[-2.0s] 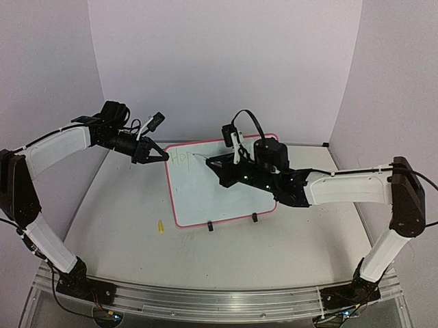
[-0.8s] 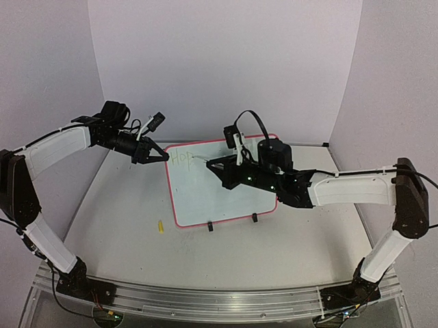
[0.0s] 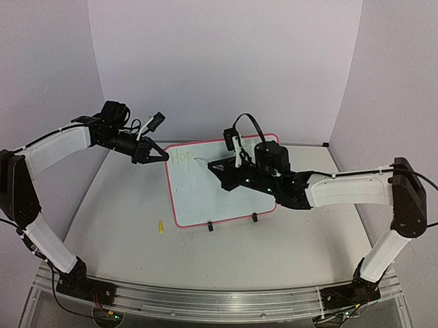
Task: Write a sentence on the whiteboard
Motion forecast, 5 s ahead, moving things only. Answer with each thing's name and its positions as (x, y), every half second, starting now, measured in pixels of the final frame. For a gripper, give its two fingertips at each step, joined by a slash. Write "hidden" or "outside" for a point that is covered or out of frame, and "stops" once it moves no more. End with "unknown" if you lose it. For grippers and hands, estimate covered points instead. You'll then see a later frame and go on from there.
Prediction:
white marker with yellow tip: (209, 163) (212, 161) (210, 157) (209, 162) (210, 167) (212, 169) (216, 169) (224, 164) (230, 162) stops
right gripper: (208, 167)/(209, 163) (211, 164)/(211, 161) (208, 160)/(209, 157) (207, 165)/(208, 162) (208, 171)/(209, 167) (211, 172)/(212, 169) (214, 172)/(215, 169) (223, 167)/(224, 164) (229, 165)/(230, 162) stops

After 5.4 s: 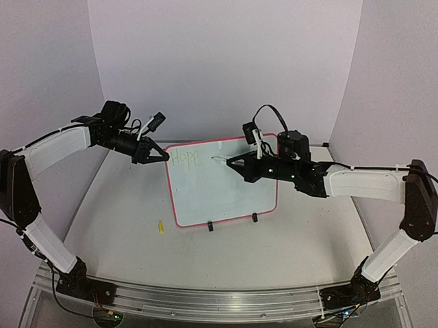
white marker with yellow tip: (228, 161) (230, 156) (232, 163) (233, 161) (234, 158) (236, 156) (235, 157) (234, 161) (234, 164) (237, 163) (239, 161)
right gripper: (227, 163)/(227, 160) (228, 159)/(229, 156) (230, 165)/(231, 162) (232, 164)/(232, 161) (232, 161)/(233, 158) (235, 160)/(235, 156) (235, 161)/(235, 157) (233, 163)/(233, 160) (233, 167)/(234, 163) (235, 166)/(236, 163) (238, 164)/(238, 161)

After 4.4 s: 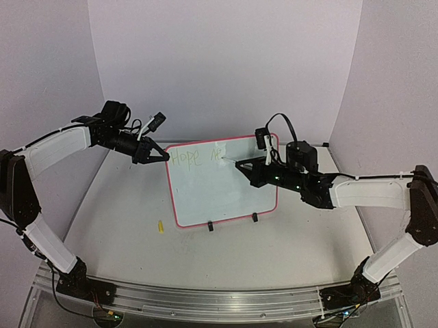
white marker with yellow tip: (237, 163) (237, 163) (246, 156) (243, 157) (240, 159) (240, 162) (241, 158) (243, 153) (244, 156) stops
right gripper: (235, 166)/(236, 163) (235, 166)/(236, 163) (244, 159)/(245, 155) (242, 160)/(242, 157) (239, 162)/(240, 159) (239, 165)/(239, 162) (239, 161)/(240, 158) (241, 156)/(242, 153) (243, 159)/(243, 156) stops

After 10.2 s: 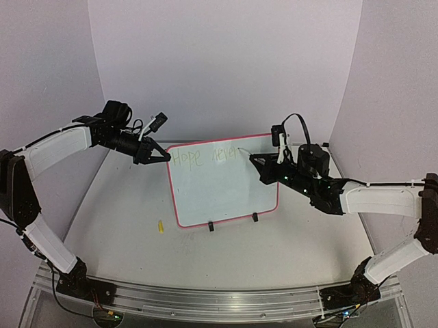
white marker with yellow tip: (251, 155) (255, 153) (251, 161) (213, 191) (198, 188) (193, 186) (191, 187) (191, 189) (193, 192) (197, 194) (196, 195)
right gripper: (250, 159)/(250, 155) (254, 157)/(255, 153) (249, 165)/(250, 161) (212, 195)/(212, 191) (196, 191)/(197, 188) (191, 190)/(192, 187) (190, 191)/(190, 188) (190, 192)/(190, 189) (192, 195)/(192, 192) (195, 197)/(196, 194) (194, 199)/(195, 195)

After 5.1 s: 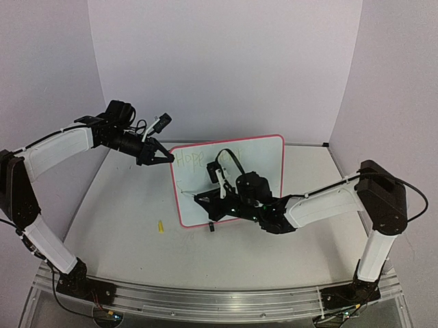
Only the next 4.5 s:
white marker with yellow tip: (195, 196) (197, 193) (198, 189) (200, 190) (201, 192) (202, 194) (203, 191) (202, 188) (203, 191) (204, 193)
right gripper: (194, 200)/(194, 196) (195, 196)/(196, 193) (197, 193)/(198, 189) (199, 193)/(199, 190) (200, 196)/(200, 193) (201, 198)/(202, 194) (201, 195)/(202, 191) (201, 191)/(201, 188) (202, 194)/(203, 191) (203, 196)/(203, 193)

